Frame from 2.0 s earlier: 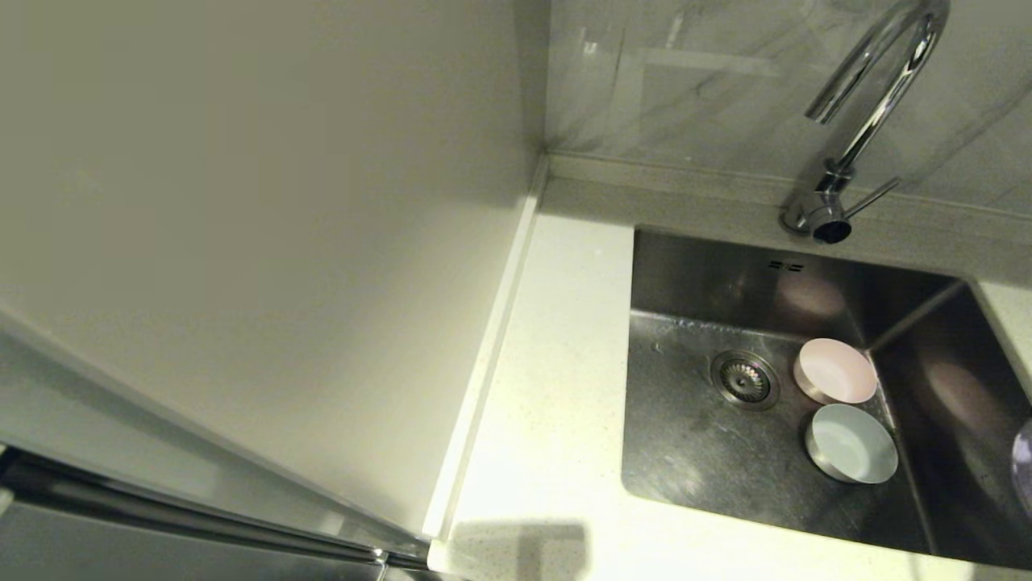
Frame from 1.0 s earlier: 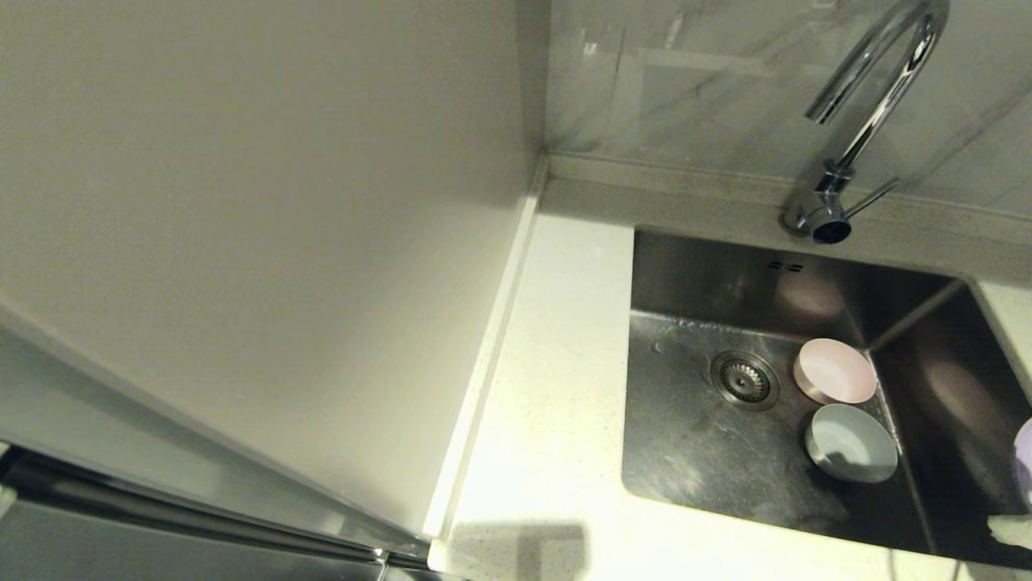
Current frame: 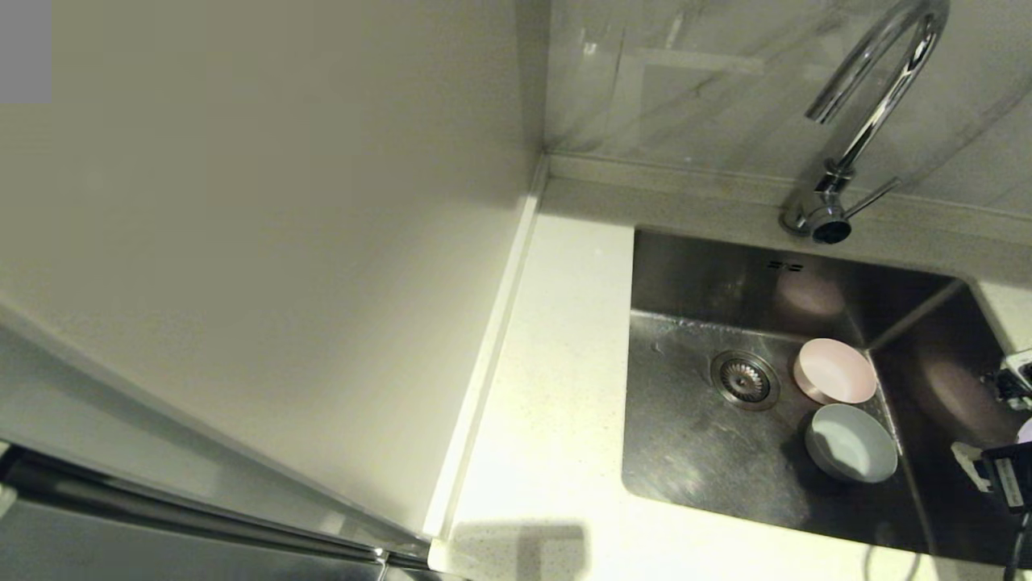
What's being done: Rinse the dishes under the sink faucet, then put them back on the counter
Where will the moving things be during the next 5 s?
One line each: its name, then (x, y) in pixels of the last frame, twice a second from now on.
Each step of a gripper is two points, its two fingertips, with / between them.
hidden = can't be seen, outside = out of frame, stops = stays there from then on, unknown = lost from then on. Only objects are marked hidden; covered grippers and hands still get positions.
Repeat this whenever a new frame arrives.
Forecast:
purple plate: (1029, 466) (1029, 466) (1029, 465) (1029, 464) (1029, 458) (1029, 438) (1029, 419) (990, 359) (922, 369) (880, 388) (864, 390)
robot's right gripper: (956, 451)/outside (959, 468)/outside (970, 469)/outside (977, 471)/outside (986, 468)/outside (1019, 448)/(1022, 448) (1013, 433)/(1016, 432) (935, 404)/(937, 403) (862, 412)/(864, 411) (832, 424)/(833, 423) (810, 419)/(811, 418)

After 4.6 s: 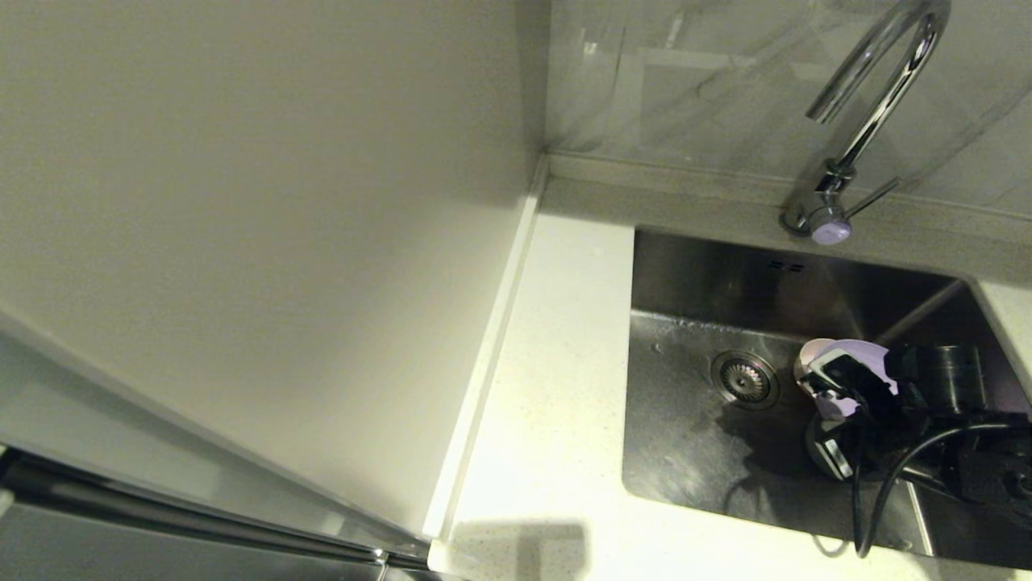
robot's right gripper: (827, 426)/(828, 425) (809, 419)/(811, 419) (812, 419)/(822, 415) (804, 414)/(845, 400) (826, 406)/(882, 389) (842, 428)/(905, 410) (898, 390)/(946, 377) (1016, 236)/(1019, 235) outside outside outside

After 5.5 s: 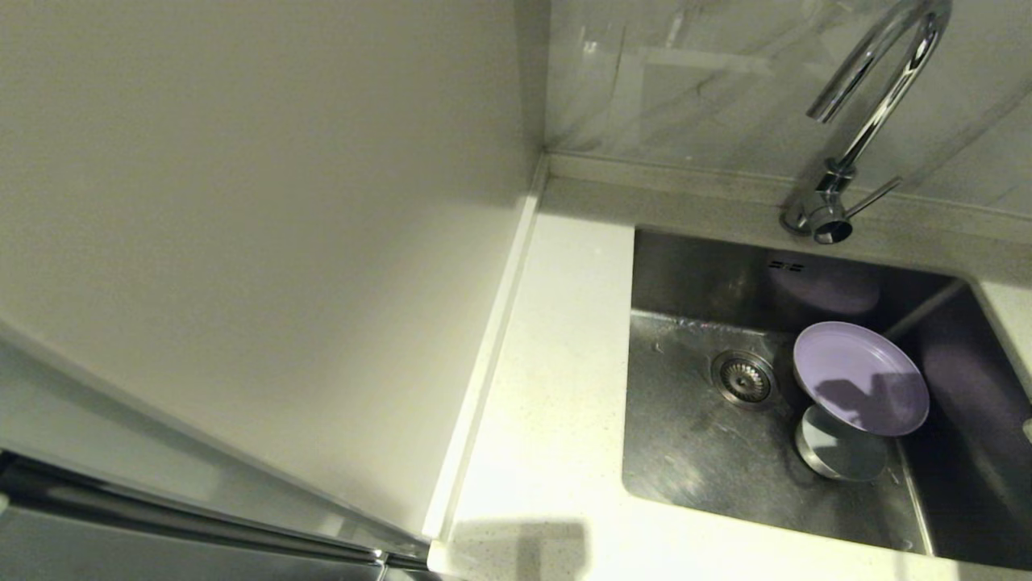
robot's right gripper: (1030, 434)/(1030, 434) (980, 336)/(981, 337) (889, 218)/(890, 219) (918, 216)/(918, 217) (936, 186)/(936, 188) (920, 177)/(920, 179) (906, 169)/(905, 171) (895, 172)/(894, 174) stops

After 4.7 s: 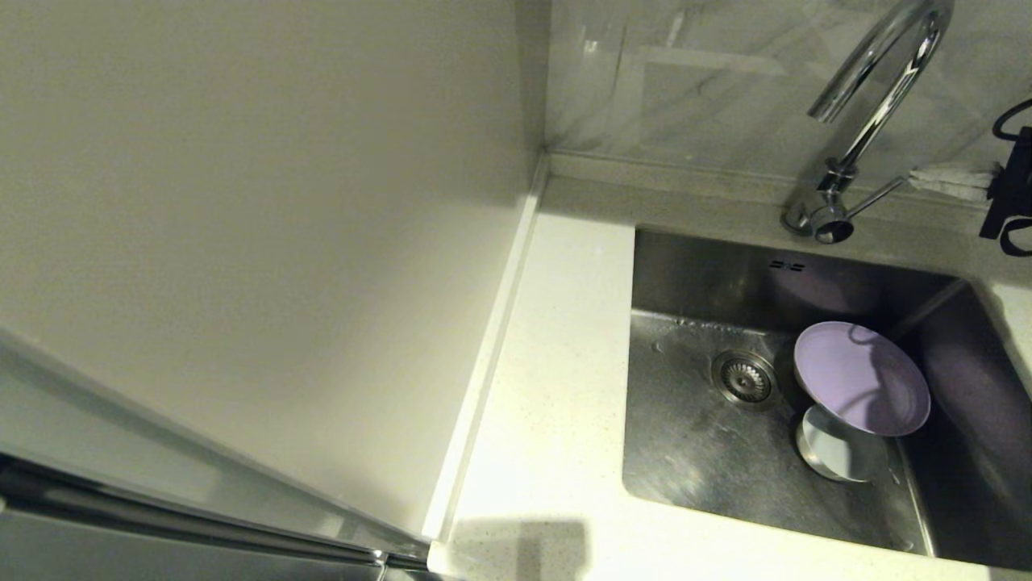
robot's right gripper: (907, 179)/(907, 180) (888, 176)/(887, 178) (875, 187)/(874, 189) (875, 201)/(875, 203) (895, 204)/(895, 206) (887, 200)/(887, 202) (867, 200)/(867, 202) (867, 193)/(867, 195) (878, 192)/(878, 194) (923, 201)/(922, 203) (906, 196)/(905, 198)

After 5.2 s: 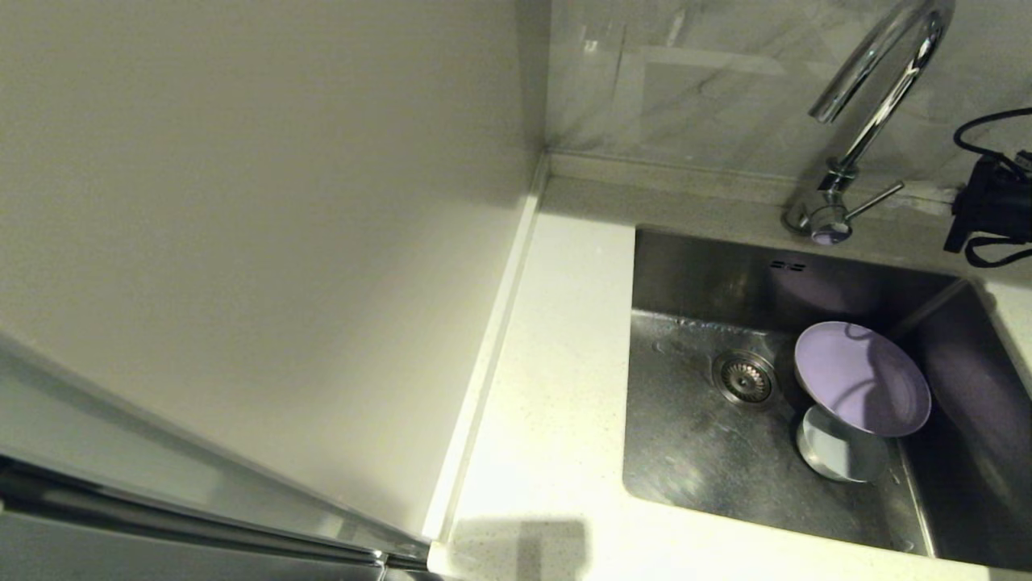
robot's right gripper: (884, 194)/(883, 196) (864, 189)/(863, 190) (886, 194)/(885, 196) (895, 191)/(895, 193) (986, 165)/(985, 167) outside outside outside outside stops

